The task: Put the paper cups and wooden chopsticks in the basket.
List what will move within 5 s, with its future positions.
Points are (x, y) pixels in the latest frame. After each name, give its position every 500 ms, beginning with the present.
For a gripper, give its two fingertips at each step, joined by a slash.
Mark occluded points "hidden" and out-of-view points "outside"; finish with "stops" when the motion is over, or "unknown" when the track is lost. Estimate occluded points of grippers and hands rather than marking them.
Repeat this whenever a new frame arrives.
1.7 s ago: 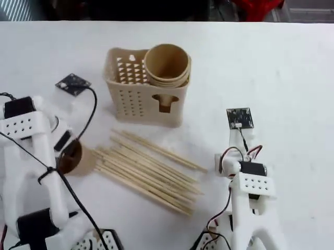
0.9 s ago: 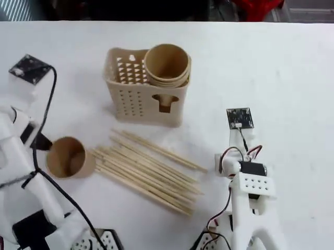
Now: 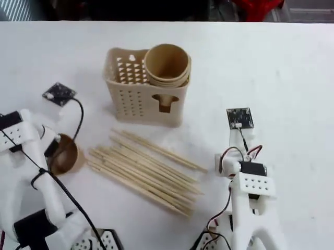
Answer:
brown paper cup: (64, 155) (117, 84) (155, 60) (168, 62) (172, 53) (167, 63) (168, 61) (167, 62) stops
left gripper: (56, 153)/(52, 149) (107, 90)/(101, 87) (144, 65)/(137, 61) (161, 59)/(153, 56) (168, 47)/(160, 44) (160, 60)/(152, 57) (164, 61)/(147, 56) (115, 52)/(95, 50) (75, 58)/(54, 59) (72, 112)/(56, 111) (69, 111)/(54, 111)
right gripper: (220, 162)/(231, 162) (220, 162)/(231, 162) (220, 162)/(231, 162) (220, 162)/(231, 162) (220, 162)/(231, 162) (220, 162)/(231, 162) (220, 162)/(231, 162) (220, 163)/(230, 162) (210, 162)/(221, 159) (171, 156)/(181, 147) (159, 157)/(168, 148)

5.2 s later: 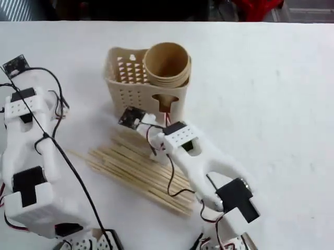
wooden chopstick: (164, 151) (163, 152) (163, 152) (162, 151) (161, 147) (154, 126) (134, 72) (121, 48) (121, 67) (121, 86) (121, 86)
wooden chopstick: (161, 170) (161, 170) (161, 170) (163, 157) stops
right gripper: (154, 158)/(162, 148) (159, 159)/(166, 149) (162, 161)/(170, 151) (158, 155)/(161, 150) (161, 151)/(164, 146) (149, 127)/(154, 122) (125, 62)/(131, 59) (119, 44)/(126, 41) (138, 94)/(146, 89) (157, 145)/(166, 137) (154, 158)/(161, 148)

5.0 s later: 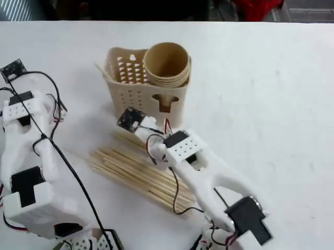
wooden chopstick: (156, 152) (157, 151) (146, 114) (135, 76) (125, 52) (118, 37) (118, 50) (119, 64) (119, 69) stops
right gripper: (154, 158)/(161, 148) (154, 154)/(158, 149) (146, 122)/(151, 117) (138, 90)/(144, 86) (124, 56)/(130, 52) (114, 39)/(122, 35) (131, 93)/(139, 86) (148, 146)/(156, 137) (159, 162)/(166, 153) (159, 155)/(163, 150) (160, 154)/(165, 149)

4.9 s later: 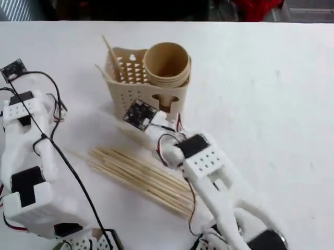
wooden chopstick: (158, 151) (156, 155) (154, 158) (154, 159) (155, 159) (157, 158) (159, 158) (159, 158) (160, 156) (161, 150) (151, 122)
wooden chopstick: (163, 154) (163, 156) (162, 158) (162, 159) (162, 159) (162, 159) (164, 159) (164, 159) (165, 158) (167, 158) (170, 159)
wooden chopstick: (155, 169) (155, 169) (155, 169) (155, 167) (156, 164) stops
right gripper: (161, 153)/(165, 148) (157, 159)/(162, 152) (153, 164)/(159, 155) (152, 165)/(157, 156) (153, 163)/(157, 156) (153, 161)/(158, 155) (156, 164)/(163, 154) (155, 161)/(162, 151) (156, 159)/(161, 151) (155, 150)/(159, 145) (143, 119)/(148, 115)

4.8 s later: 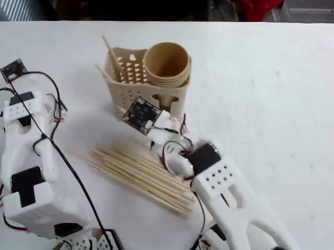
wooden chopstick: (162, 142) (136, 92) (110, 41) (126, 55) (137, 68) stops
wooden chopstick: (170, 159) (170, 159) (170, 159) (170, 159) (170, 159) (170, 159) (170, 159) (170, 159) (170, 160) (172, 158) (175, 149)
left gripper: (66, 113)/(52, 114) (66, 113)/(52, 114) (66, 113)/(52, 114) (66, 113)/(52, 114) (74, 127)/(64, 124) (88, 151)/(83, 142) (106, 162)/(105, 149) (132, 154)/(132, 141) (149, 150)/(150, 138) (154, 153)/(155, 142) (160, 150)/(160, 145)
right gripper: (153, 140)/(158, 136) (127, 88)/(133, 84) (101, 35)/(108, 33) (110, 56)/(122, 50) (147, 101)/(160, 93) (195, 149)/(207, 143) (225, 179)/(236, 174) (227, 183)/(238, 180) (228, 186)/(239, 183) stops

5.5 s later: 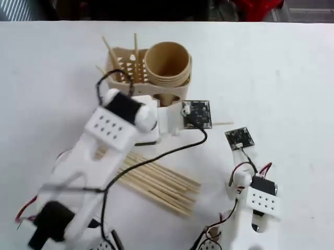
wooden chopstick: (176, 125) (146, 71) (125, 31) (135, 45) (132, 62) (128, 69) stops
left gripper: (152, 129)/(152, 123) (137, 70)/(134, 68) (128, 30)/(122, 30) (133, 52)/(122, 51) (102, 47)/(85, 47) (70, 80)/(54, 81) (67, 109)/(53, 110) (70, 110)/(56, 111) stops
right gripper: (229, 186)/(240, 183) (229, 186)/(240, 183) (229, 186)/(240, 183) (229, 186)/(240, 183) (229, 186)/(240, 183) (215, 172)/(226, 166) (175, 171)/(184, 161) (153, 172)/(160, 162) (152, 166)/(158, 158) (157, 159)/(161, 154) (138, 103)/(144, 99)

